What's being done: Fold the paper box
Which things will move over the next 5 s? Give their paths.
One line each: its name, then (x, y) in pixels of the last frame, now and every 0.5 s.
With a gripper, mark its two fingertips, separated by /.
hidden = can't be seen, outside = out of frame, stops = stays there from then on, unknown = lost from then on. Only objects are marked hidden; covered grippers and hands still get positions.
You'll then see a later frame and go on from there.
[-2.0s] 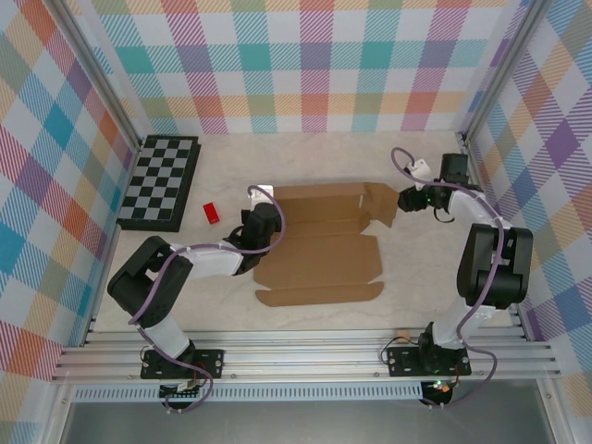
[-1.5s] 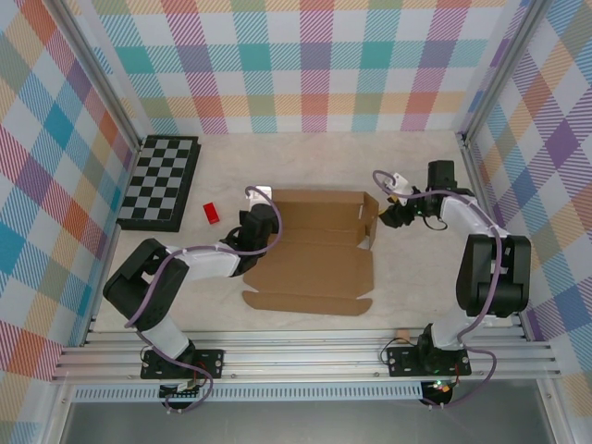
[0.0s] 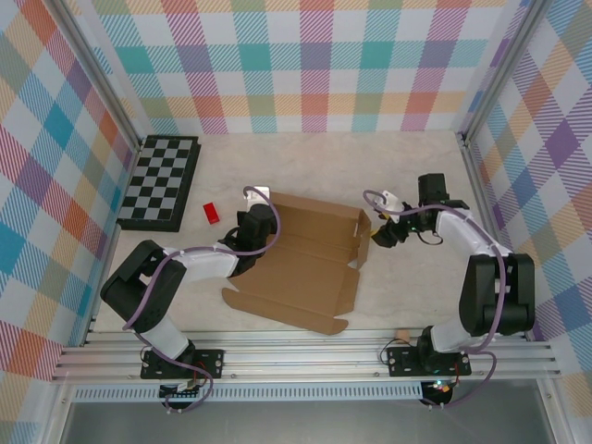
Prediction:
brown cardboard box: (300, 260) (308, 254) (312, 252) (313, 252) (314, 252) (314, 251) (316, 249) (323, 246) stops
robot's right gripper: (370, 235)/(379, 218) (374, 241)/(381, 222) (368, 243)/(375, 222) (403, 214)/(416, 194) (404, 224)/(416, 205) (376, 228)/(382, 208) (362, 228)/(368, 210) (361, 210)/(377, 199) (358, 197)/(367, 194) (350, 209)/(369, 201) (365, 215)/(384, 200)

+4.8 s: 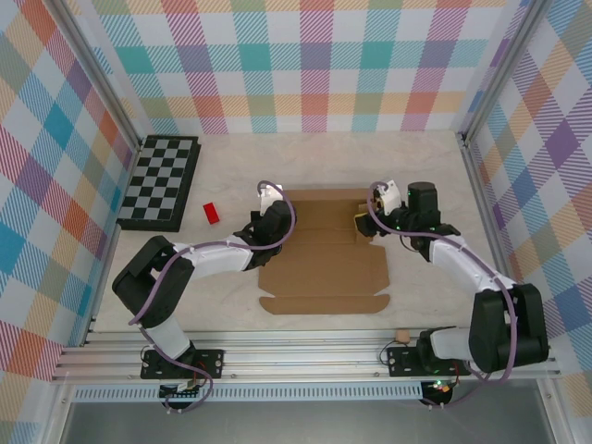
robot's right gripper: (356, 217)/(375, 205) (389, 210)/(409, 195) (398, 209)/(414, 195) (382, 211)/(393, 196) (371, 213)/(383, 201) (364, 203)/(370, 200) (373, 204)/(376, 204) (361, 208)/(381, 208) (371, 210)/(390, 207) (366, 219)/(384, 222) (364, 224)/(380, 226)

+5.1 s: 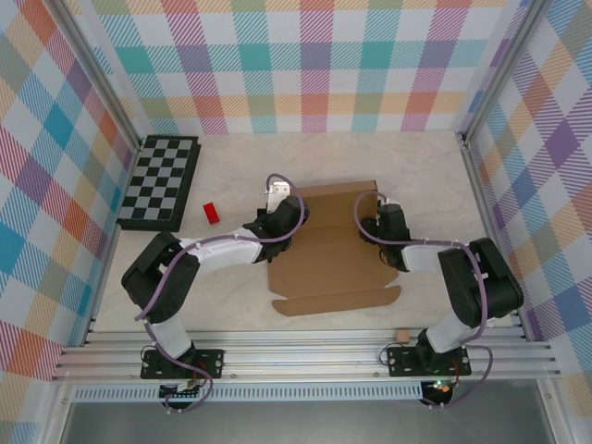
robot's left gripper: (275, 205)/(278, 205) (276, 205)/(278, 205) (277, 205)/(279, 205) (276, 205)/(278, 205) (272, 206)/(274, 207) (273, 207)/(276, 207) (272, 211)/(290, 214) (246, 194)/(264, 189) (267, 204)/(282, 195) (274, 208)/(279, 205) (273, 206)/(274, 205)
robot's right gripper: (365, 223)/(379, 225) (371, 223)/(373, 224) (369, 222)/(386, 225) (380, 178)/(403, 183) (367, 189)/(381, 193) (371, 193)/(375, 194) (376, 199)/(380, 200) (379, 202)/(384, 203) (379, 203)/(384, 204) (373, 205)/(380, 206) (371, 204)/(380, 205)

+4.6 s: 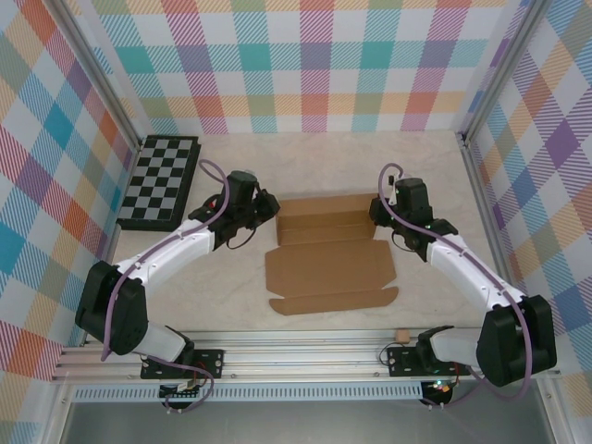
brown cardboard box: (330, 253) (329, 253) (328, 253) (327, 253) (327, 253) (327, 253) (326, 252) (325, 251) (324, 246) (321, 225) (322, 222)
robot's left gripper: (275, 207)/(277, 205) (272, 207)/(274, 205) (259, 211)/(268, 207) (243, 213)/(253, 210) (237, 232)/(247, 229) (238, 233)/(249, 230) (239, 233)/(250, 231) (239, 234)/(250, 231) (241, 233)/(251, 230) (239, 209)/(251, 208) (240, 163)/(254, 164)
robot's right gripper: (373, 205)/(380, 206) (370, 203)/(380, 205) (368, 202)/(386, 204) (384, 235)/(404, 238) (389, 296)/(402, 307) (391, 303)/(399, 311) (381, 286)/(390, 295) (387, 280)/(397, 290) (385, 278)/(387, 280) (391, 227)/(391, 227) (397, 137)/(397, 137)

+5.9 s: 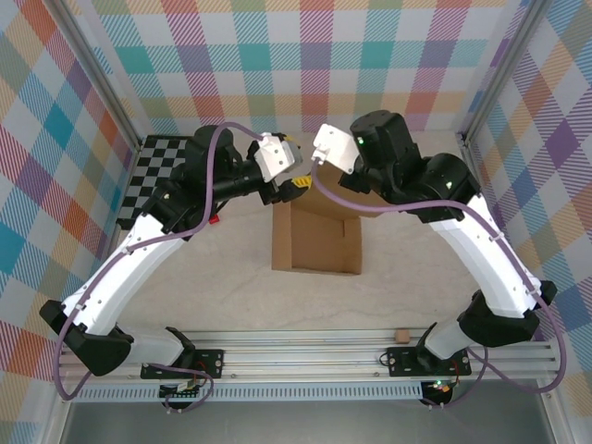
brown cardboard box: (324, 216) (316, 203) (309, 206) (306, 214) (309, 219) (317, 225) (305, 215) (304, 209) (307, 203) stops
robot's left gripper: (300, 149)/(312, 177) (310, 157)/(319, 175) (296, 159)/(307, 180) (293, 165)/(305, 190) (315, 178)/(319, 187) (315, 186)/(316, 187) (274, 181)/(275, 182) (266, 188)/(267, 189) (263, 176)/(264, 177) stops
robot's right gripper: (349, 148)/(349, 148) (347, 153)/(348, 153) (343, 170)/(344, 169) (345, 168)/(345, 168) (340, 172)/(340, 171) (336, 180)/(349, 158) (380, 198)/(403, 192) (369, 208)/(382, 199) (375, 203)/(384, 193) (380, 187)/(386, 177) (380, 188)/(380, 188)

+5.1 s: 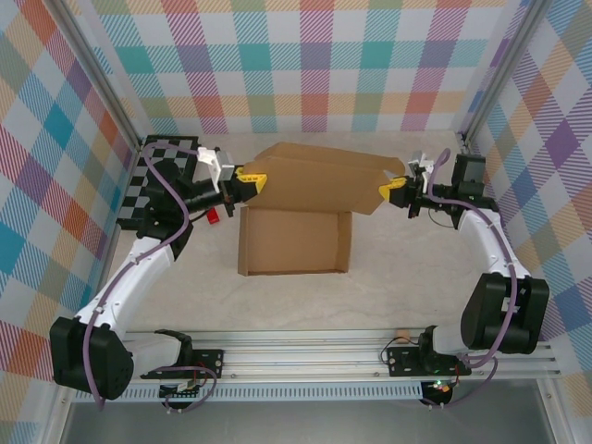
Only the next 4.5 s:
brown cardboard box: (310, 203) (321, 203) (324, 206) (320, 199) (322, 193) (322, 209) (327, 226) (330, 241) (323, 225) (319, 213)
robot's left gripper: (266, 176)/(266, 177) (252, 170)/(264, 188) (256, 183)/(265, 197) (266, 182)/(266, 183) (269, 169)/(270, 170) (275, 190)/(276, 190) (278, 206)/(279, 206) (279, 217)/(280, 217) (279, 208)/(279, 208) (270, 193)/(270, 193)
robot's right gripper: (380, 189)/(380, 189) (390, 180)/(390, 180) (390, 181)/(390, 181) (385, 173)/(385, 173) (371, 168)/(371, 168) (371, 190)/(371, 190) (376, 207)/(376, 207) (380, 226)/(380, 226) (380, 218)/(380, 218) (365, 188)/(365, 188)

